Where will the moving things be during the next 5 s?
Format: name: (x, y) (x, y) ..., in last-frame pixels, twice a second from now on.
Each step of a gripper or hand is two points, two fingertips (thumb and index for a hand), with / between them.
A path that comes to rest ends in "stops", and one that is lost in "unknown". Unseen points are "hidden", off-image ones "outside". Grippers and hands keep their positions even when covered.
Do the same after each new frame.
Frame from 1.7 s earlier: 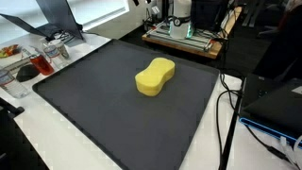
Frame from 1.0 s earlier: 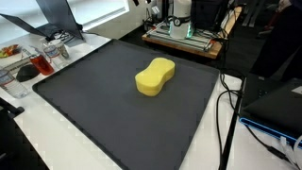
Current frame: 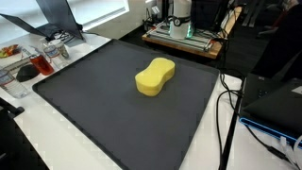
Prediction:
operator's hand: (286, 6)/(284, 10) (287, 6)/(285, 11) (287, 6)/(285, 11) (287, 7)/(285, 12) (287, 7)/(285, 12) (287, 8)/(285, 13) (288, 9)/(285, 15) (288, 16)/(281, 23) (289, 23)/(277, 32) (257, 26)/(246, 36) (253, 15)/(243, 26)
gripper: outside outside outside outside outside/(214, 6) outside/(218, 13) (177, 3)/(200, 23) (152, 20)/(168, 41) (127, 35)/(139, 56) (110, 54)/(122, 70) (108, 70)/(121, 80)

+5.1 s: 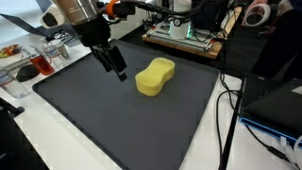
operator's hand: (252, 13)/(243, 25) (272, 10)/(267, 18) (282, 8)/(279, 15) (285, 8)/(280, 17) (287, 7)/(282, 17) (286, 6)/(282, 13) (285, 5)/(283, 11) (286, 5)/(283, 11) (287, 5)/(284, 10) stops
gripper: (110, 70)/(123, 79) (123, 63)/(138, 67) (122, 63)/(138, 67) (115, 63)/(128, 68) (116, 75)/(125, 79) (112, 85)/(121, 85) (115, 76)/(125, 71) (128, 61)/(138, 52) (138, 53)/(148, 44) (147, 44)/(158, 36) (151, 37)/(165, 33)

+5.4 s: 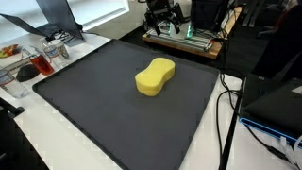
yellow sponge: (155, 76) (155, 76) (155, 76) (155, 76) (155, 76) (155, 76) (155, 76) (155, 76) (155, 75) (156, 71) (149, 55)
operator's hand: (289, 5)/(286, 11) (289, 5)/(286, 11) (288, 5)/(286, 11) (288, 5)/(285, 10) (286, 4)/(283, 10) (283, 4)/(279, 9) (279, 3)/(273, 8) (275, 2)/(267, 7) (280, 3)/(274, 8) (285, 5)/(283, 11) (286, 5)/(284, 11)
gripper: (159, 34)/(176, 33) (159, 36)/(176, 36) (158, 46)/(172, 50) (153, 54)/(167, 60) (150, 62)/(164, 68) (148, 67)/(162, 73) (150, 73)/(164, 76) (151, 75)/(164, 77) (153, 75)/(160, 76) (157, 70)/(160, 71) (152, 56)/(155, 56)

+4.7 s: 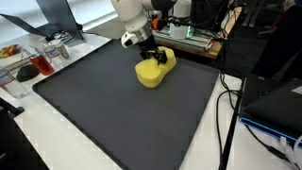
yellow sponge: (155, 67) (143, 44) (129, 17) hidden hidden (111, 0) (127, 51) (129, 63) stops
gripper: (157, 66)/(159, 66) (146, 44)/(149, 44) (131, 16)/(134, 17) outside outside outside outside outside outside/(138, 9) (140, 7)/(154, 24) (155, 19)/(169, 38)

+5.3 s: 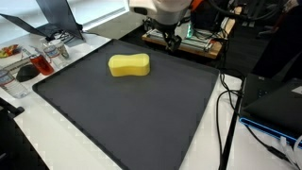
operator's hand: (287, 6)/(285, 11) (288, 6)/(283, 12) (264, 4)/(254, 11) (277, 5)/(274, 11) (279, 6)/(276, 12) (280, 6)/(277, 12) (280, 7)/(278, 13) (281, 6)/(279, 12) (282, 6)/(280, 12) (285, 5)/(282, 10) (287, 3)/(284, 8)
gripper: (154, 28)/(166, 47) (137, 46)/(147, 64) (118, 52)/(123, 68) (106, 51)/(107, 66) (103, 51)/(102, 61) (111, 43)/(110, 51) (106, 43)/(104, 50) (98, 46)/(94, 52) (102, 52)/(98, 56) (106, 51)/(102, 53) (116, 45)/(111, 45)

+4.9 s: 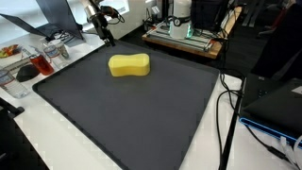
gripper: (114, 46)/(110, 47) (126, 37)/(122, 37) (137, 31)/(137, 33) (137, 28)/(138, 31) (137, 28)/(140, 32) (142, 27)/(154, 32) (145, 23)/(162, 31) (146, 26)/(163, 34) (156, 41)/(173, 50) (159, 53)/(173, 63) (155, 62)/(168, 71)

